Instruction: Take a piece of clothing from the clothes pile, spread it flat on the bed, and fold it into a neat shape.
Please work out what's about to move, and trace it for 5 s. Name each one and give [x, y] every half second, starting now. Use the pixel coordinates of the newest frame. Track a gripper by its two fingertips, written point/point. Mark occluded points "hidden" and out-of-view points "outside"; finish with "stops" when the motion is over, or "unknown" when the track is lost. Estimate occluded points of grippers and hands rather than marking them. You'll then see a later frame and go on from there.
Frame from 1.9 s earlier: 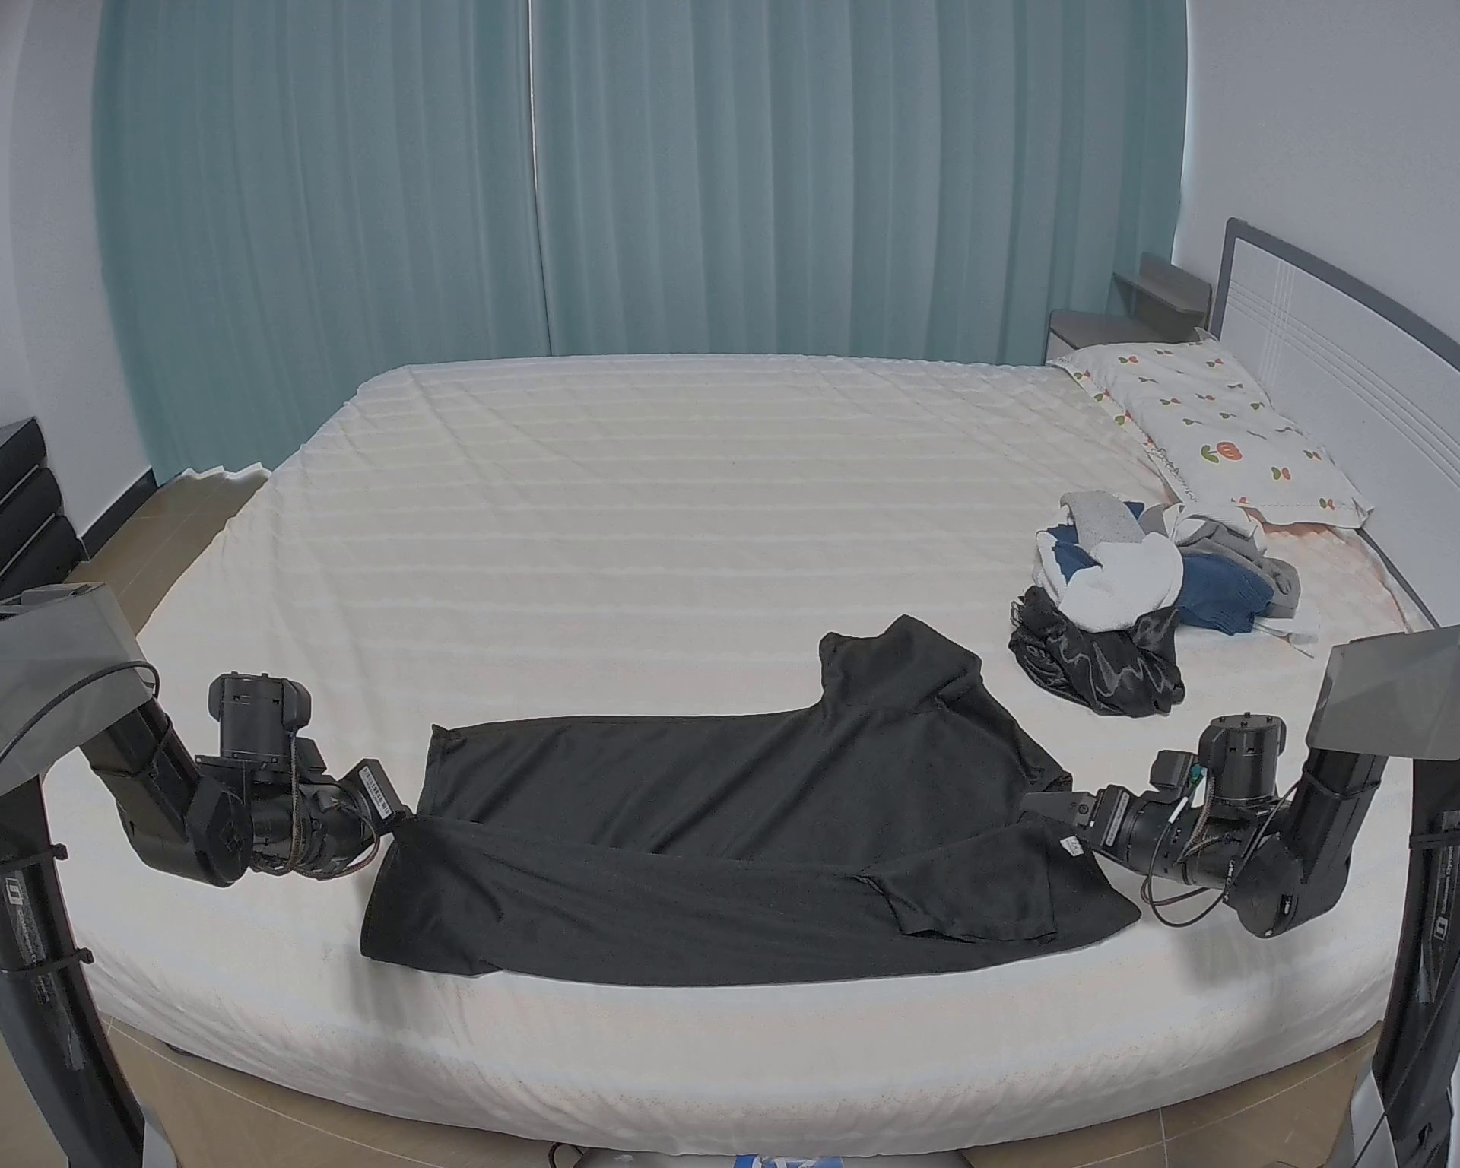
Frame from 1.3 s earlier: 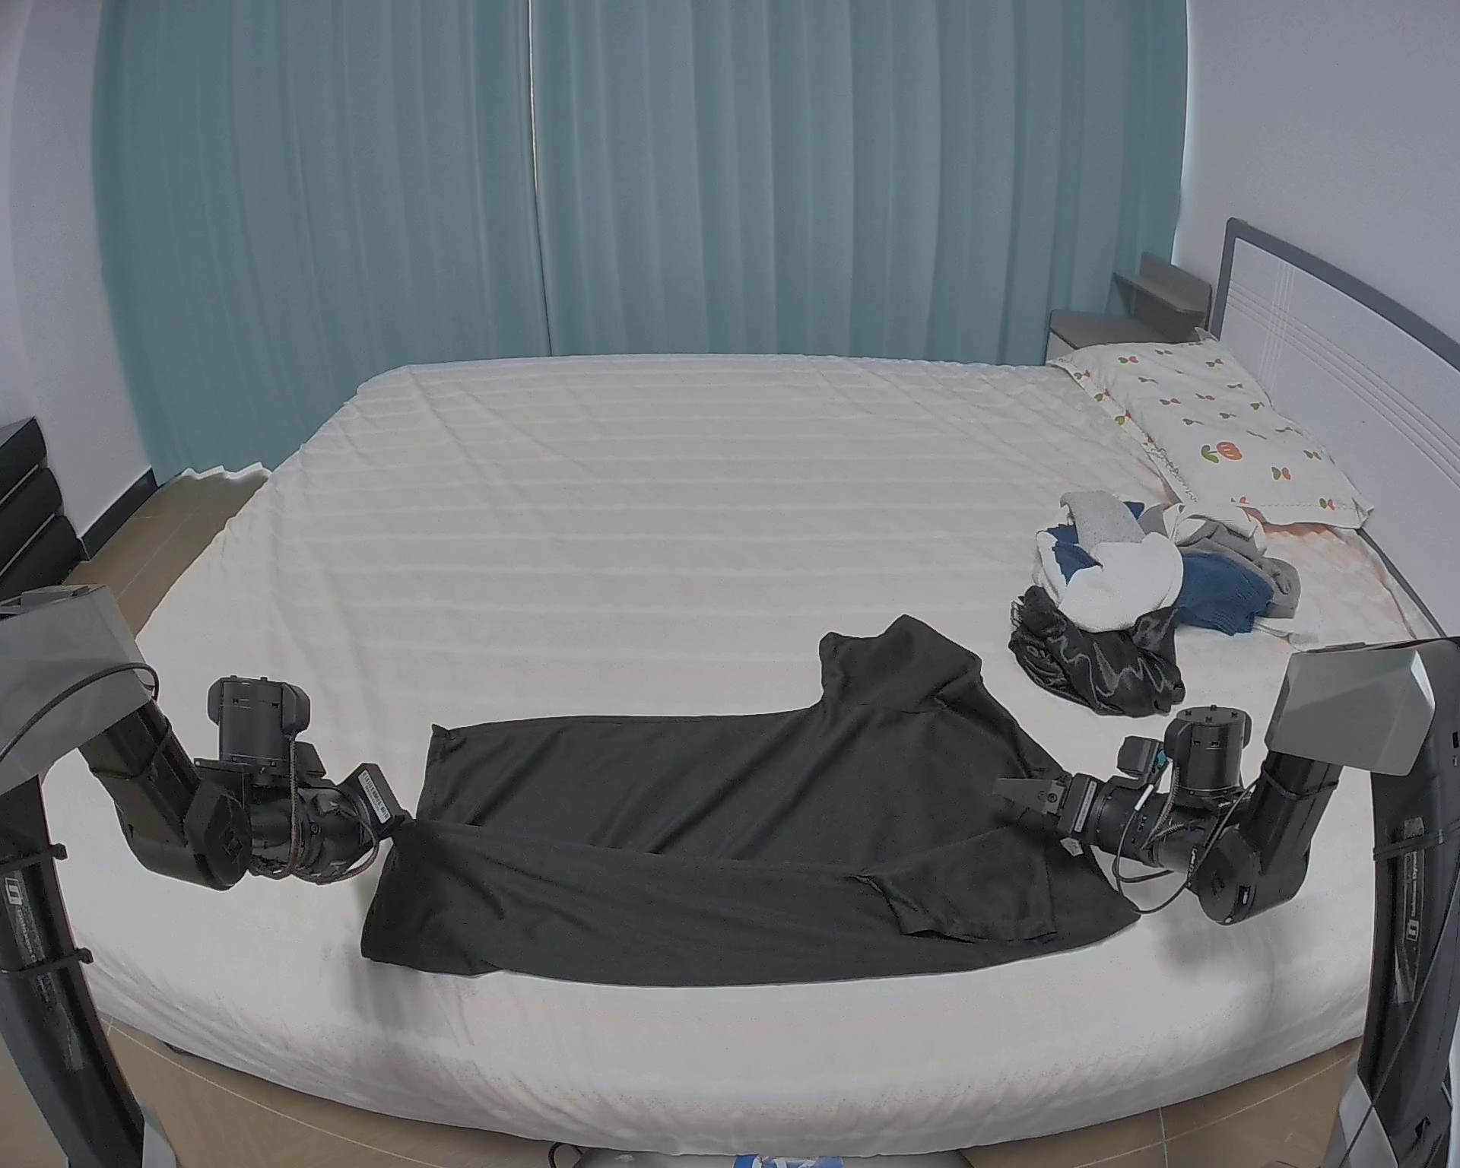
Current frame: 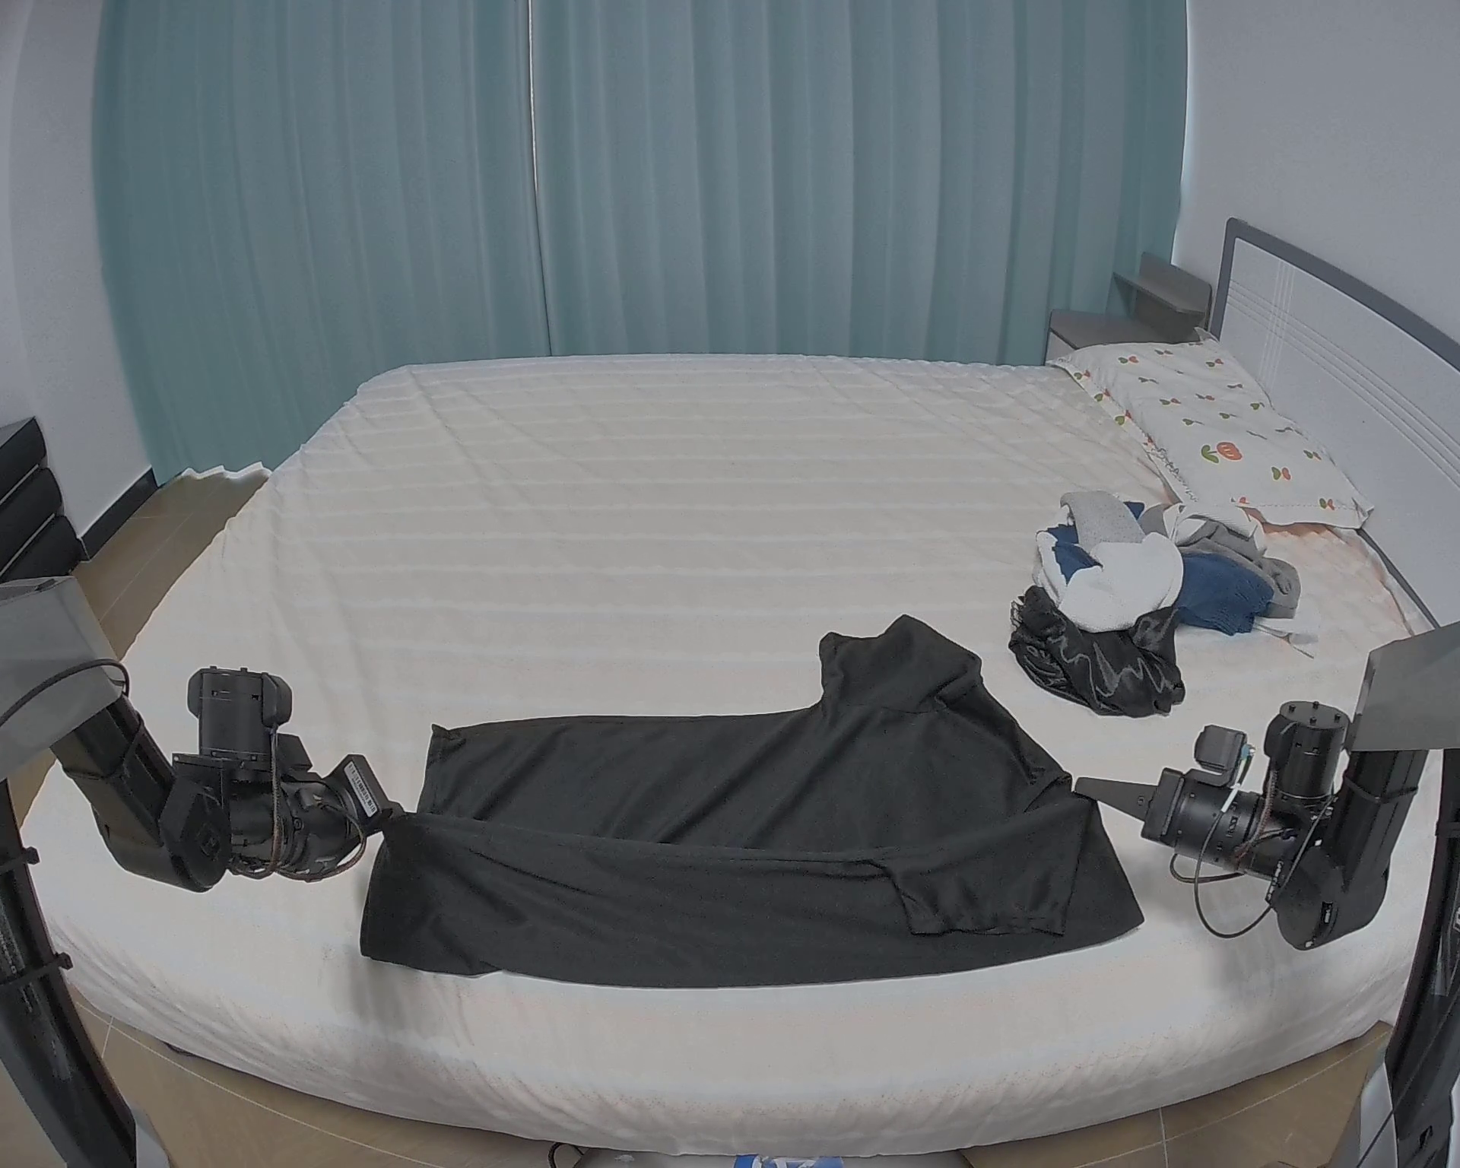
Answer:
robot's left gripper: [398, 815]/[403, 811] [374, 835]/[379, 831] [356, 869]/[362, 867] [340, 893]/[347, 891] [356, 892]/[362, 890] [392, 859]/[397, 855] [407, 846]/[412, 843] [418, 858]/[423, 855] [420, 852]/[426, 847] [389, 884]/[458, 831] [380, 871]/[447, 817]
robot's right gripper: [1084, 775]/[1086, 777] [1138, 771]/[1139, 772] [1143, 809]/[1145, 809] [1141, 853]/[1142, 852] [1128, 839]/[1129, 839] [1108, 821]/[1109, 820] [1087, 812]/[1089, 812] [1073, 806]/[1075, 806] stops

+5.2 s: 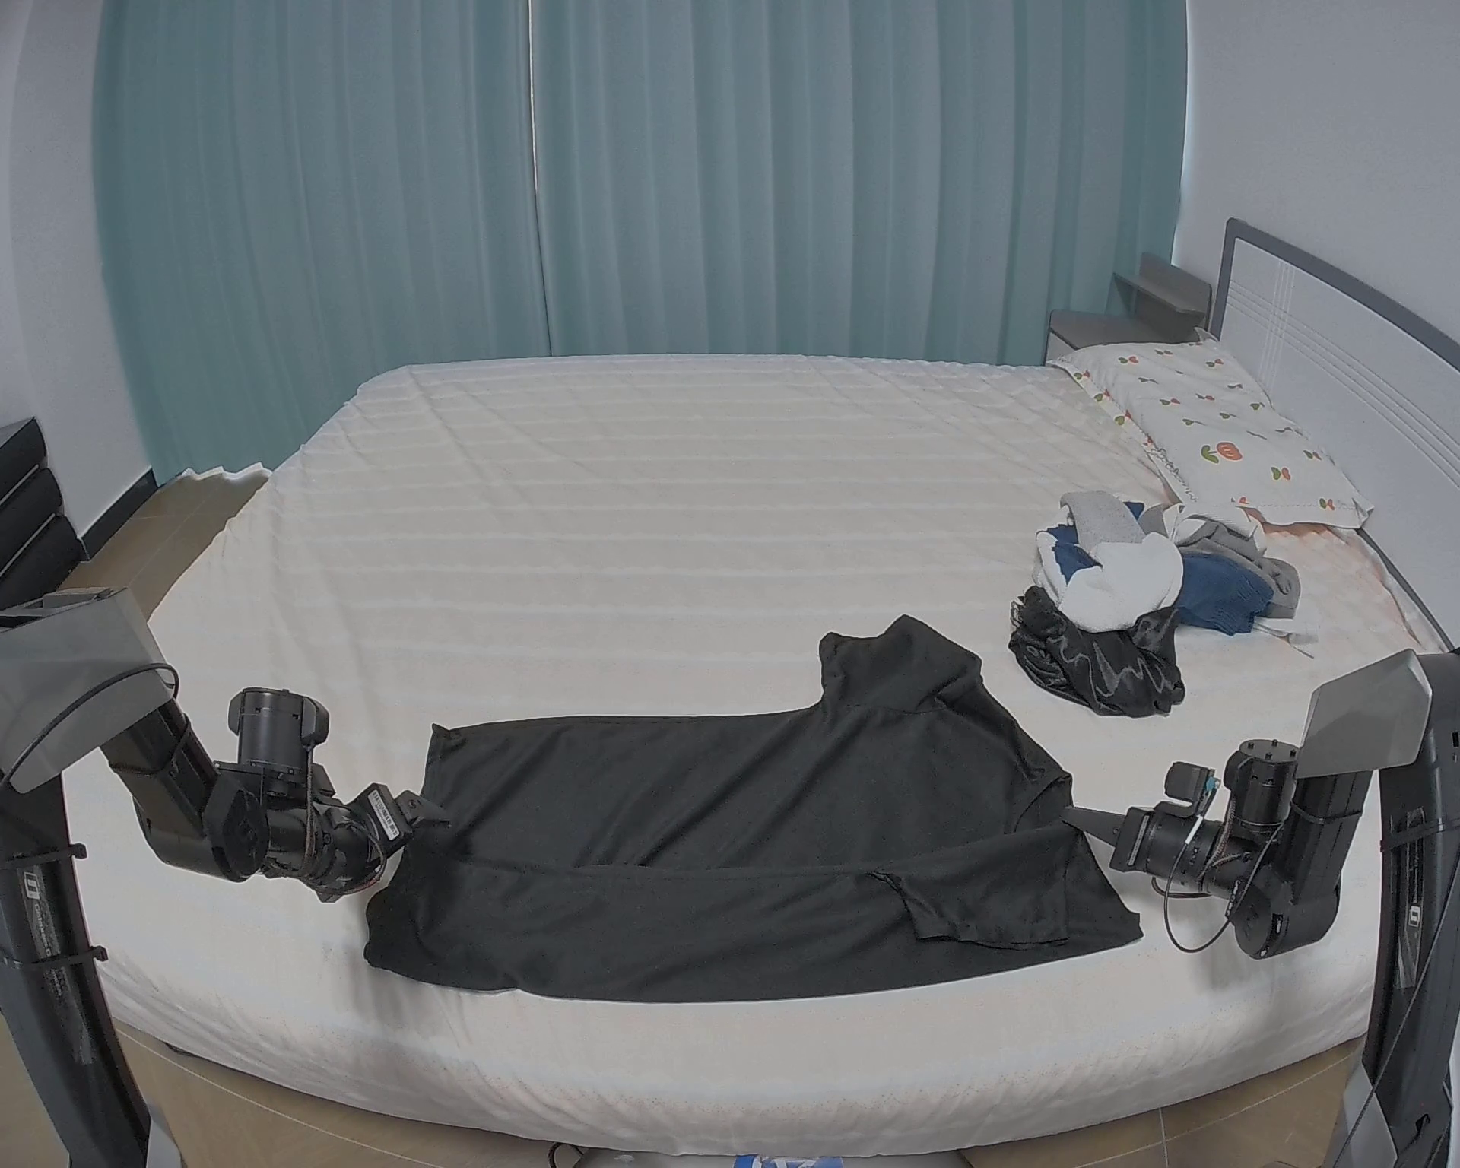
black T-shirt: [764, 844] [764, 841] [764, 840] [764, 840] [766, 840] [770, 840] [784, 842] [802, 848] stops
robot's left gripper: [378, 872]/[445, 818] [366, 862]/[432, 805] [366, 860]/[431, 804] [366, 860]/[431, 803] [367, 858]/[432, 801] [372, 851]/[433, 788] [373, 851]/[433, 786] [414, 812]/[474, 744] [445, 726]/[508, 669] [454, 733]/[521, 686] [480, 724]/[484, 721]
robot's right gripper: [1071, 805]/[1073, 805] [1081, 782]/[1083, 783] [1063, 779]/[1089, 790] [1069, 759]/[1106, 784] [1070, 757]/[1109, 783] [1067, 760]/[1106, 785] [1067, 760]/[1106, 785] [1067, 760]/[1105, 785] [1062, 763]/[1102, 788] [1056, 765]/[1096, 789] [1052, 752]/[1095, 775]

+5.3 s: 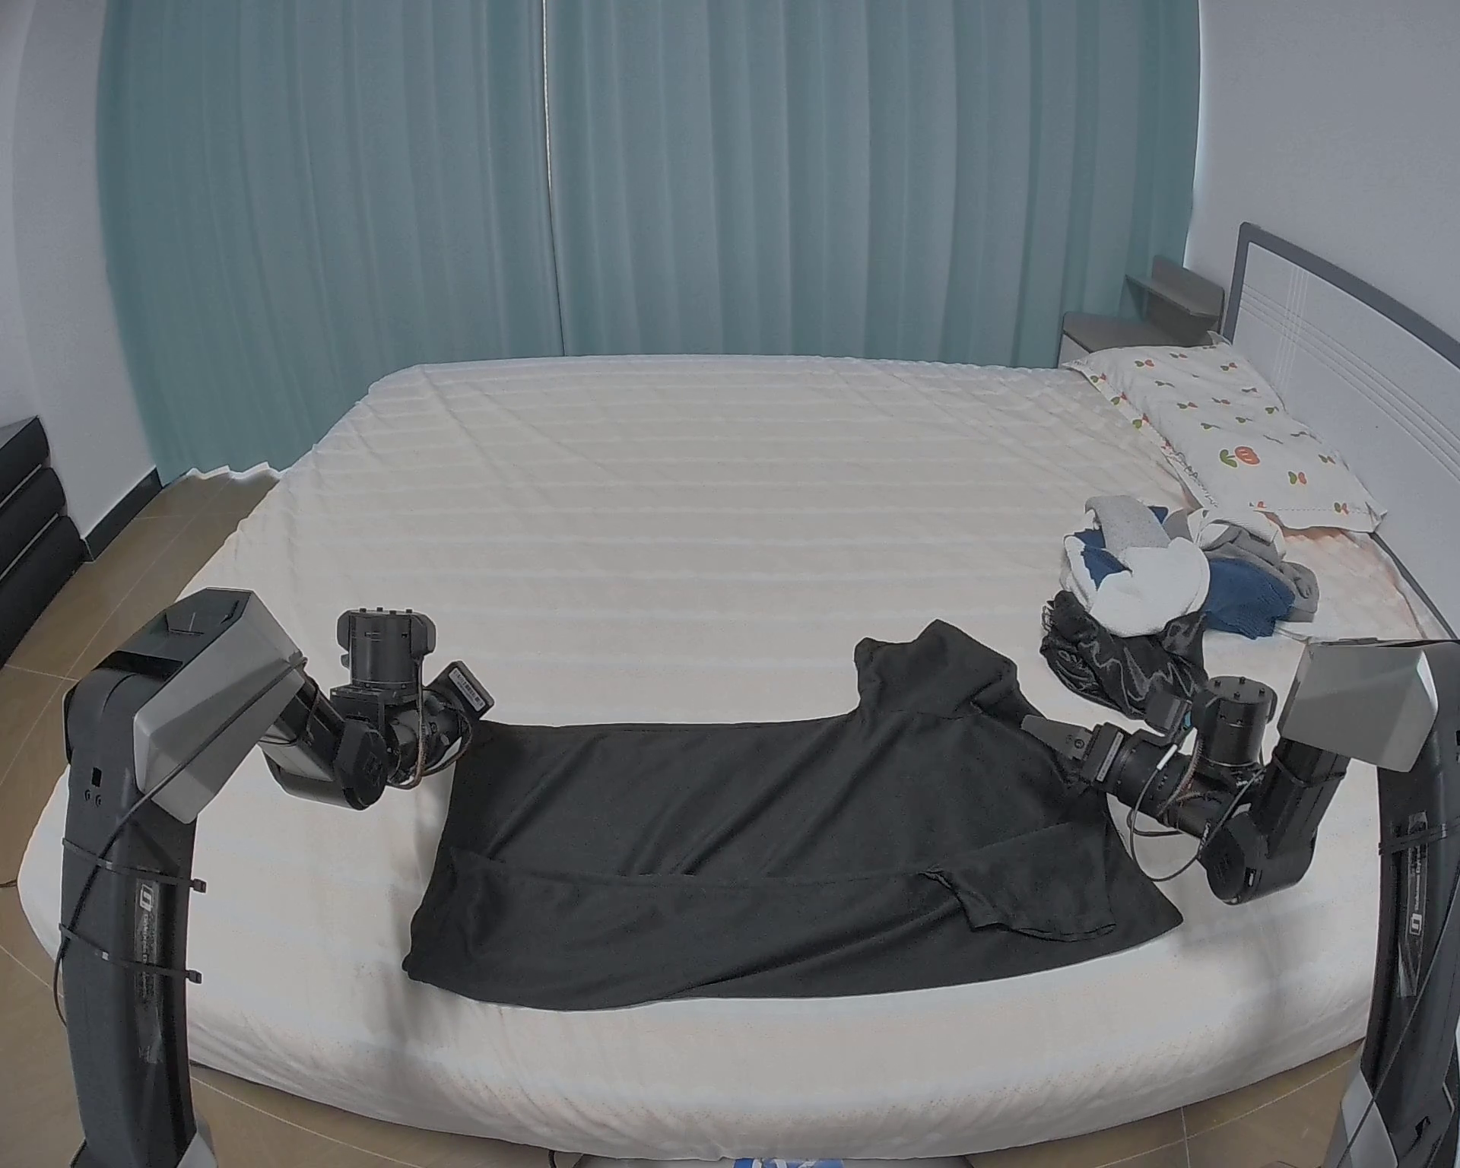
black T-shirt: [803, 851] [796, 846] [794, 844] [794, 843] [791, 836] [786, 825] [781, 831] [784, 841] [789, 851] [801, 871] [803, 879]
robot's left gripper: [471, 706]/[474, 703] [456, 688]/[459, 684] [452, 686]/[455, 682] [450, 686]/[453, 682] [443, 676]/[446, 672] [427, 661]/[430, 657] [416, 661]/[419, 656] [426, 679]/[428, 675] [424, 698]/[427, 695] [430, 748]/[433, 745] [430, 789]/[434, 788]
robot's right gripper: [1032, 714]/[1080, 740] [1006, 654]/[1063, 685] [984, 628]/[1048, 661] [999, 656]/[1007, 660] [1028, 625]/[1031, 627] [1041, 610]/[1044, 612] [1042, 633]/[1045, 635] [1049, 666]/[1052, 668] [1062, 697]/[1064, 699] [1073, 736]/[1075, 737] [1086, 783]/[1088, 784]

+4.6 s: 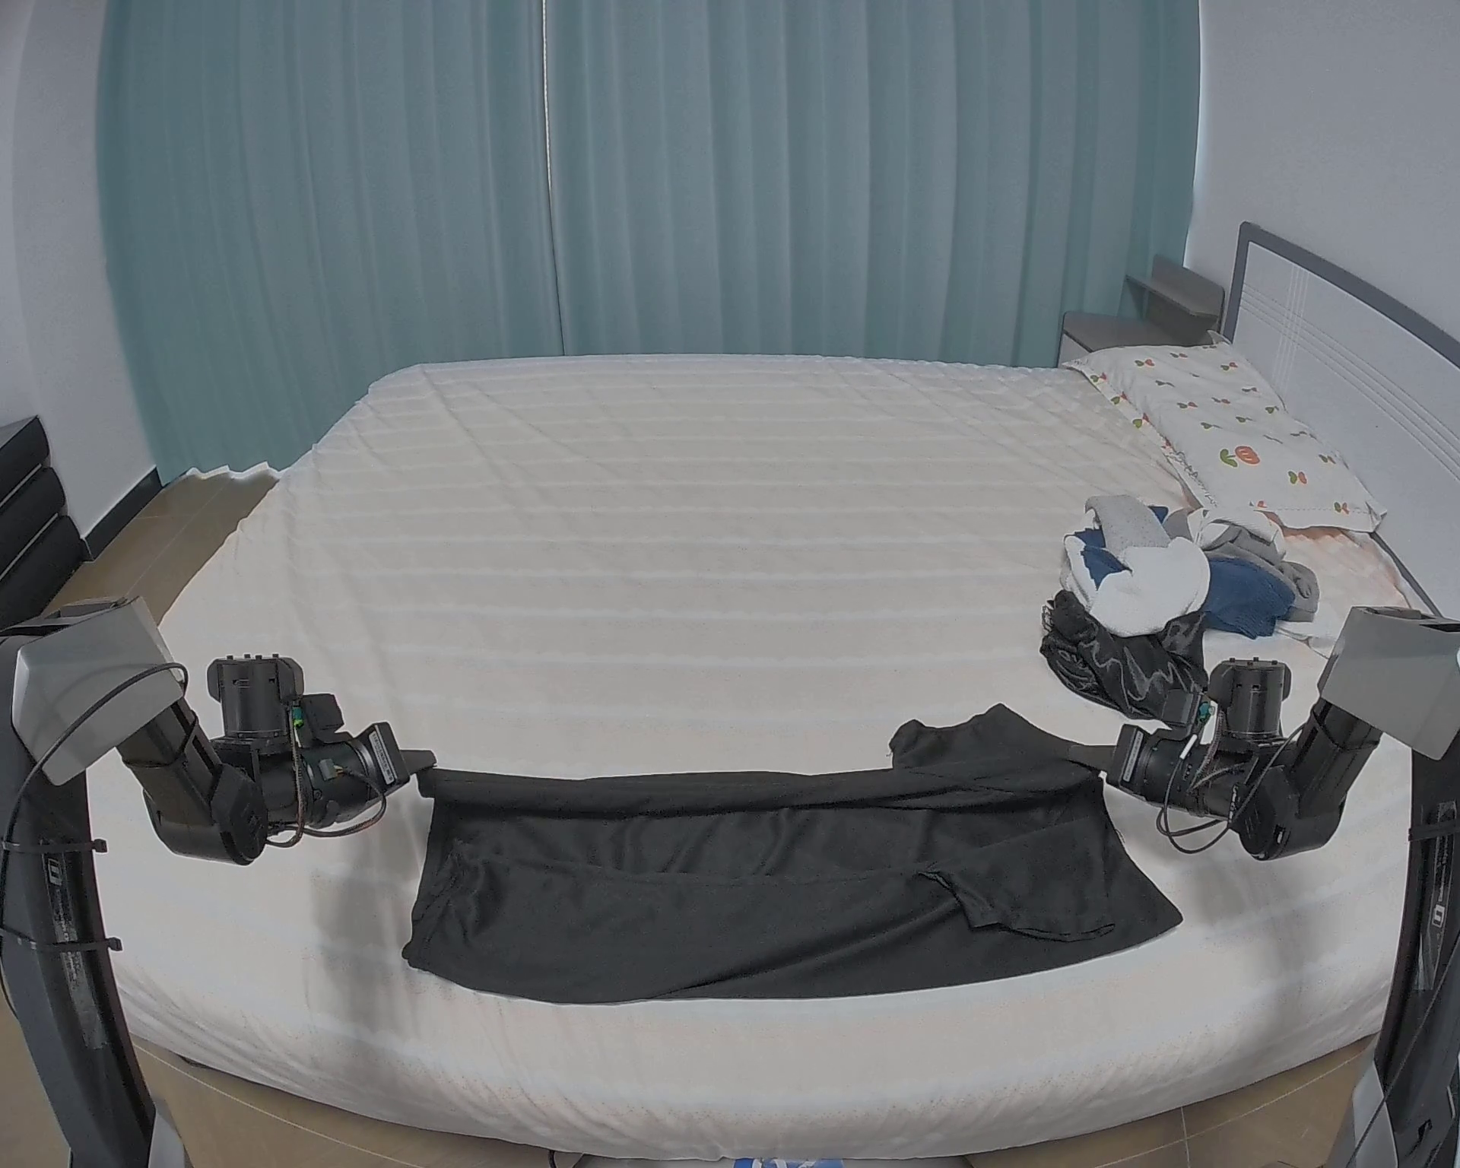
robot's left gripper: [430, 758]/[434, 756] [430, 795]/[433, 794] [422, 792]/[425, 791] [419, 837]/[423, 837] [420, 850]/[423, 851] [388, 852]/[454, 862] [402, 818]/[464, 778] [434, 816]/[500, 769] [433, 827]/[500, 781] [457, 804]/[461, 802] [454, 804]/[458, 802]
robot's right gripper: [1077, 744]/[1079, 745] [1087, 788]/[1090, 789] [1101, 796]/[1103, 797] [1106, 817]/[1109, 817] [1110, 832]/[1112, 832] [1091, 825]/[1136, 833] [1115, 749]/[1153, 781] [1091, 743]/[1127, 784] [1088, 751]/[1124, 792] [1079, 747]/[1118, 786] [1072, 749]/[1113, 788]

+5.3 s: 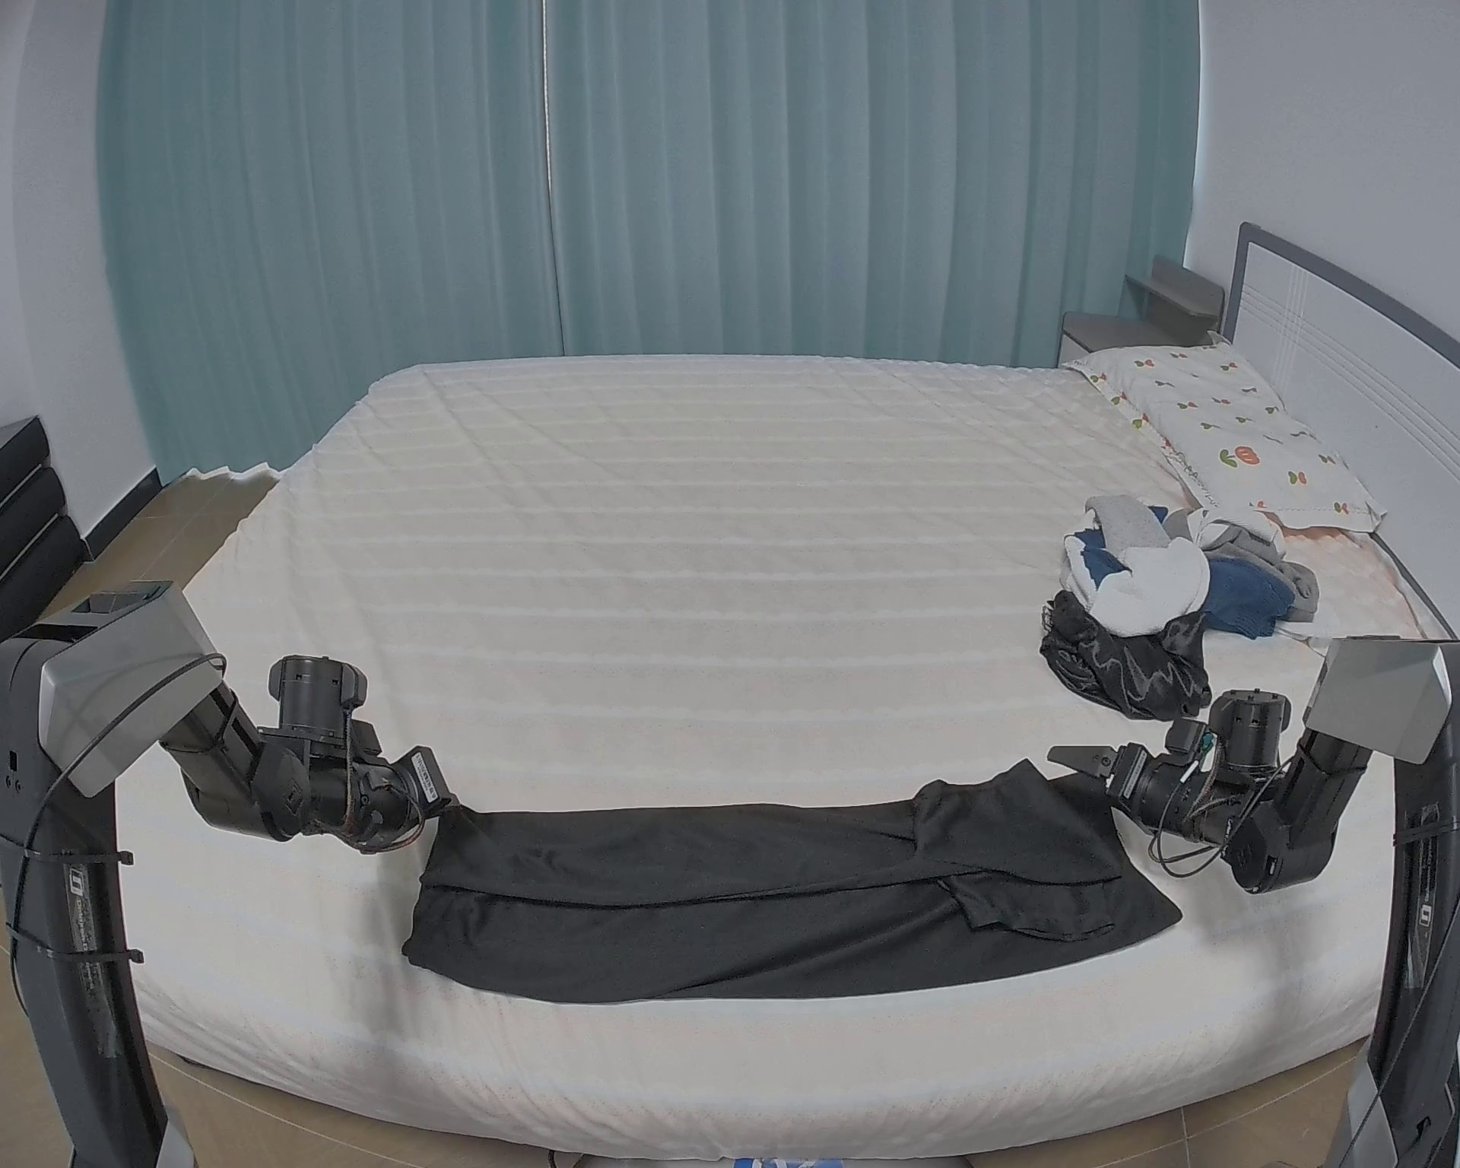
robot's left gripper: [453, 804]/[457, 801] [449, 803]/[453, 800] [440, 799]/[444, 797] [430, 804]/[447, 792] [401, 814]/[465, 765] stops
robot's right gripper: [1056, 745]/[1097, 783] [1056, 744]/[1091, 775] [1090, 740]/[1092, 742] [1083, 741]/[1093, 751] [1075, 703]/[1116, 745] [1048, 694]/[1096, 738] [1012, 752]/[1068, 780] [1050, 792]/[1053, 793] [1070, 811]/[1073, 812] [1087, 840]/[1090, 841] [1072, 830]/[1121, 845]

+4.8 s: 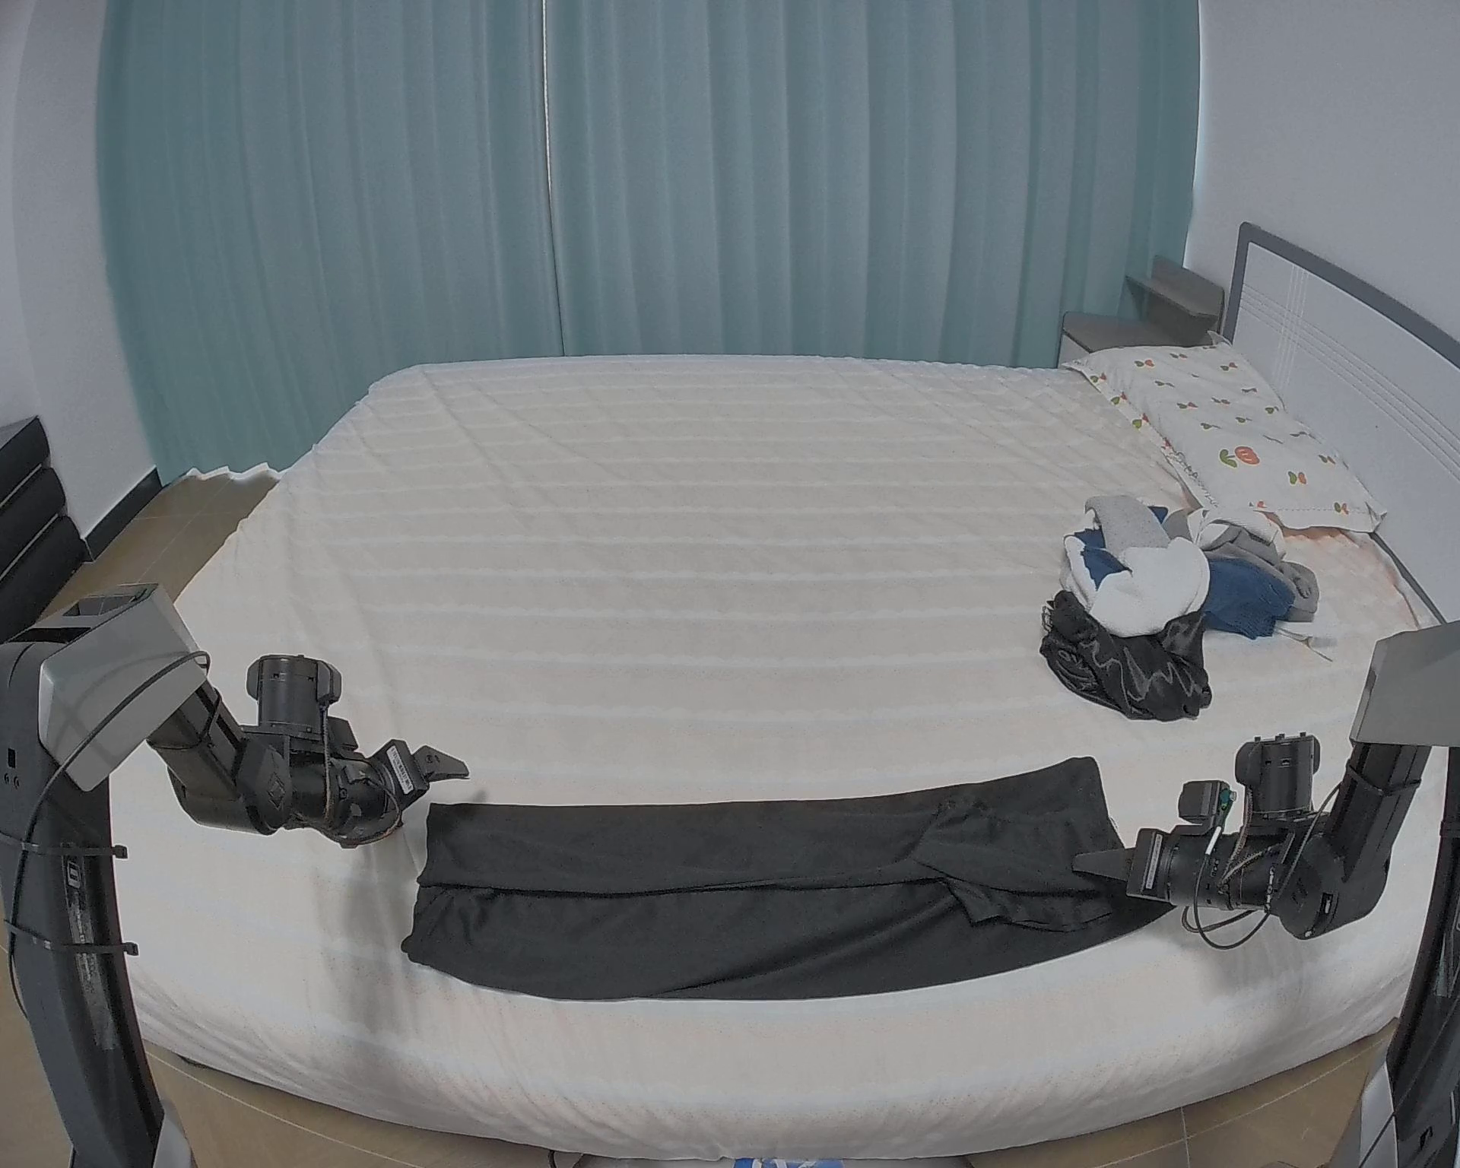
robot's left gripper: [400, 819]/[464, 771] [401, 819]/[464, 771] [400, 819]/[464, 771] [400, 819]/[464, 771] [401, 819]/[464, 771] [401, 819]/[464, 771] [401, 819]/[464, 771] [399, 817]/[462, 768] [387, 807]/[454, 752] [406, 862]/[486, 815] [412, 840]/[491, 783]
robot's right gripper: [1082, 852]/[1095, 856] [1074, 783]/[1123, 810] [1063, 797]/[1070, 801] [1057, 775]/[1092, 793] [1058, 755]/[1105, 823] [1026, 820]/[1077, 893] [1024, 822]/[1063, 881] [1047, 836]/[1049, 840] [1045, 780]/[1048, 783] stops

